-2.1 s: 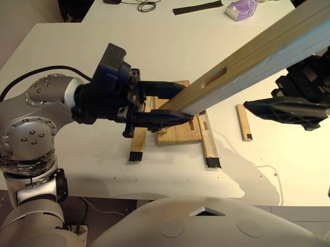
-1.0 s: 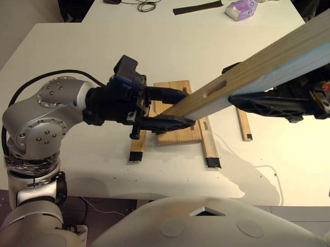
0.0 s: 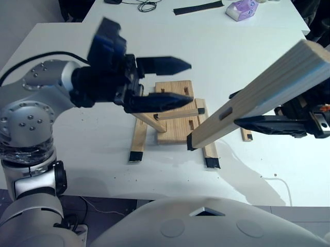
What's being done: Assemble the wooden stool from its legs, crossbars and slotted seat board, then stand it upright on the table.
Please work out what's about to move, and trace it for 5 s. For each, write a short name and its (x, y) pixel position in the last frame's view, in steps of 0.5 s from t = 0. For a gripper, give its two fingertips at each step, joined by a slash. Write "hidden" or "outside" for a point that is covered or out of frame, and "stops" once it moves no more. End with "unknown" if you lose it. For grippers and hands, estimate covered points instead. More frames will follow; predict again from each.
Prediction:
slotted wooden seat board: (176, 111) (176, 111) (176, 111) (175, 111) (175, 111) (173, 117) (172, 122) (173, 126) (173, 129) stops
wooden leg with black tape: (250, 102) (238, 103) (232, 105) (226, 108) (220, 110) (221, 122) (220, 128) (220, 131) stops
plain wooden leg: (144, 114) (144, 114) (144, 114) (144, 114) (143, 114) (133, 117) (130, 124) (131, 134) (132, 140) stops
wooden crossbar with taped ends: (179, 114) (179, 114) (179, 114) (179, 115) (178, 115) (169, 122) (167, 130) (170, 137) (172, 141) stops
left gripper: (191, 66)/(194, 99) (155, 0)/(163, 0) (153, 7)/(162, 13) (152, 15)/(160, 25) (151, 22)/(159, 38) (156, 22)/(163, 38) (150, 30)/(158, 47) (137, 45)/(147, 62) (122, 79)/(128, 98) (123, 119)/(124, 140) (136, 132)/(137, 155)
right gripper: (234, 121)/(229, 97) (227, 113)/(230, 96) (221, 115)/(224, 98) (215, 116)/(219, 100) (209, 118)/(213, 102) (209, 130)/(212, 114) (209, 138)/(211, 121) (210, 142)/(209, 124) (210, 145)/(209, 127) stops

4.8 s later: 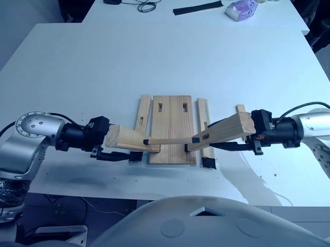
slotted wooden seat board: (173, 129) (173, 130) (171, 129) (169, 128) (167, 124) (171, 117) (175, 110) (179, 106) (177, 107) (172, 111) (168, 115)
wooden leg with black tape: (219, 133) (219, 134) (215, 136) (212, 135) (209, 126) (207, 115) (210, 106) (212, 100) (210, 102) (206, 107) (202, 112)
plain wooden leg: (132, 140) (136, 143) (134, 143) (133, 141) (134, 135) (136, 124) (141, 112) (145, 104) (142, 104) (137, 109) (131, 113)
wooden crossbar with taped ends: (172, 141) (175, 143) (174, 142) (172, 140) (171, 133) (172, 123) (176, 113) (179, 107) (177, 108) (172, 113) (168, 118)
left gripper: (131, 133)/(132, 156) (144, 131)/(144, 153) (149, 133)/(148, 155) (152, 134)/(151, 155) (151, 128)/(153, 148) (151, 118)/(155, 136) (154, 109)/(158, 126) (156, 104)/(161, 118) (154, 105)/(158, 120) (148, 110)/(152, 126) (143, 115)/(146, 132)
right gripper: (209, 145)/(208, 127) (208, 146)/(206, 128) (204, 147)/(203, 129) (200, 147)/(199, 129) (198, 138)/(196, 121) (198, 127)/(197, 111) (200, 118)/(200, 103) (203, 112)/(203, 97) (201, 114)/(201, 99) (196, 119)/(197, 104) (192, 125)/(192, 109)

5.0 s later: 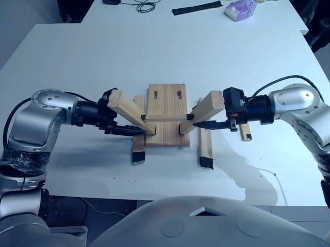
slotted wooden seat board: (168, 115) (163, 119) (162, 119) (161, 120) stops
wooden leg with black tape: (202, 112) (199, 118) (196, 118) (194, 118) stops
plain wooden leg: (131, 113) (126, 129) (123, 129) (121, 130) (120, 130) (119, 130) (118, 131) (116, 131) (117, 130) stops
wooden crossbar with taped ends: (168, 118) (163, 127) (161, 127) (159, 128) (158, 128) stops
wooden leg with black tape: (139, 128) (137, 129) (135, 129) (134, 129) stops
left gripper: (143, 115)/(146, 132) (138, 122)/(135, 147) (138, 123)/(134, 145) (136, 99)/(136, 120) (157, 80)/(157, 98) (173, 86)/(170, 100) (173, 98)/(169, 112) (174, 109)/(168, 124) (175, 108)/(169, 122) (181, 65)/(179, 81) (138, 76)/(139, 95)
right gripper: (192, 125)/(192, 109) (190, 130)/(189, 114) (187, 131)/(186, 114) (184, 131)/(183, 115) (183, 131)/(182, 115) stops

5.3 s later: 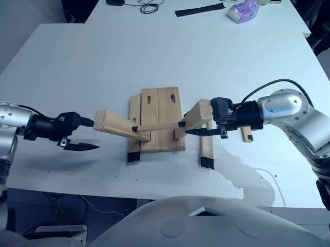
slotted wooden seat board: (162, 119) (161, 119) (161, 119) (162, 118) (164, 114) (168, 111) (172, 111) (169, 113) stops
wooden leg with black tape: (194, 118) (193, 118) (193, 118) (194, 114) (195, 108) (201, 106) (197, 105) (194, 113) stops
plain wooden leg: (121, 127) (120, 127) (123, 125) (126, 122) (128, 115) (136, 112) (132, 116) (129, 109) stops
wooden crossbar with taped ends: (159, 127) (158, 127) (159, 126) (161, 123) (163, 117) (170, 113) (167, 115) (163, 116) stops
left gripper: (101, 125)/(100, 147) (125, 125)/(124, 147) (130, 124)/(129, 147) (139, 120)/(136, 142) (141, 116)/(139, 134) (149, 108)/(149, 128) (146, 112)/(146, 132) (139, 104)/(140, 125) (97, 77)/(107, 92) (133, 15)/(141, 32) (149, 13)/(159, 29)
right gripper: (185, 132)/(184, 115) (184, 132)/(183, 115) (184, 131)/(183, 115) (185, 127)/(184, 111) (186, 121)/(185, 106) (191, 129)/(192, 108) (185, 130)/(188, 105) (195, 127)/(200, 103) (226, 102)/(237, 89) (193, 17)/(212, 0) (155, 24)/(188, 13)

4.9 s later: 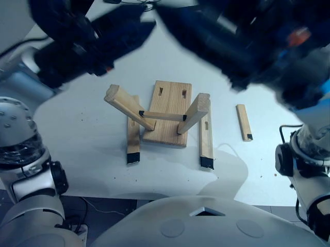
slotted wooden seat board: (169, 113) (170, 114) (169, 113) (170, 113) (171, 113) (171, 114) (171, 114) (171, 114) (172, 115) (175, 122) (184, 130)
wooden leg with black tape: (194, 113) (195, 113) (195, 113) (197, 113) (199, 113) (200, 112) (199, 112) (201, 112) (204, 113) (210, 122) (219, 143)
plain wooden leg: (129, 109) (130, 109) (130, 109) (132, 110) (134, 112) (135, 112) (135, 112) (136, 112) (138, 114) (141, 124) (146, 133)
wooden crossbar with taped ends: (163, 116) (164, 115) (164, 115) (165, 116) (168, 117) (168, 117) (168, 117) (169, 117) (171, 118) (176, 127) (183, 140)
wooden leg with black tape: (134, 129) (134, 129) (134, 129) (132, 130) (130, 131) (120, 126) (113, 124) stops
wooden leg with black tape: (206, 133) (206, 133) (206, 133) (207, 133) (208, 132) (218, 130) (232, 127) (236, 127) stops
left gripper: (146, 5)/(156, 22) (161, 43)/(170, 58) (124, 66)/(138, 80) (125, 91)/(138, 103) (135, 115)/(147, 127) (128, 114)/(138, 126) (122, 112)/(131, 124) (122, 106)/(133, 120) (124, 96)/(139, 112) (137, 83)/(153, 96) (156, 92)/(166, 106)
right gripper: (155, 6)/(193, 0) (157, 94)/(167, 66) (225, 57)/(250, 44) (225, 78)/(248, 67) (208, 114)/(226, 102) (214, 119)/(232, 107) (230, 116)/(249, 104) (243, 97)/(268, 89) (244, 80)/(273, 76) (207, 91)/(232, 85) (213, 99)/(236, 90)

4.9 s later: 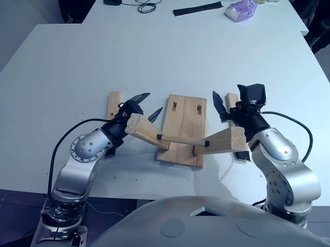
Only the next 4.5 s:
slotted wooden seat board: (184, 130) (184, 130) (184, 130) (176, 123) (176, 112) (176, 108) (176, 109) (177, 113) (179, 117) (177, 119)
wooden leg with black tape: (219, 143) (219, 143) (219, 143) (219, 118) (221, 84) (221, 70) (219, 69) (213, 68) (204, 65) (198, 64)
plain wooden leg: (146, 133) (146, 133) (146, 133) (153, 132) (188, 117) (204, 109) (206, 109) (214, 107) (223, 102) (225, 101)
wooden crossbar with taped ends: (183, 140) (183, 140) (183, 140) (187, 129) (204, 101) (211, 88) (211, 88) (210, 87) (209, 86) (207, 87)
left gripper: (151, 93)/(163, 107) (175, 88)/(181, 104) (191, 92)/(192, 110) (171, 104)/(173, 120) (174, 109)/(176, 125) (165, 68)/(171, 85) (155, 64)/(160, 79) (155, 78)/(160, 94) (159, 75)/(164, 92) (149, 75)/(155, 90)
right gripper: (213, 91)/(238, 84) (215, 130)/(229, 112) (206, 162)/(214, 139) (199, 140)/(213, 123) (205, 115)/(220, 99) (207, 112)/(223, 95) (200, 132)/(212, 113) (197, 139)/(208, 118) (202, 131)/(215, 113) (204, 133)/(216, 114)

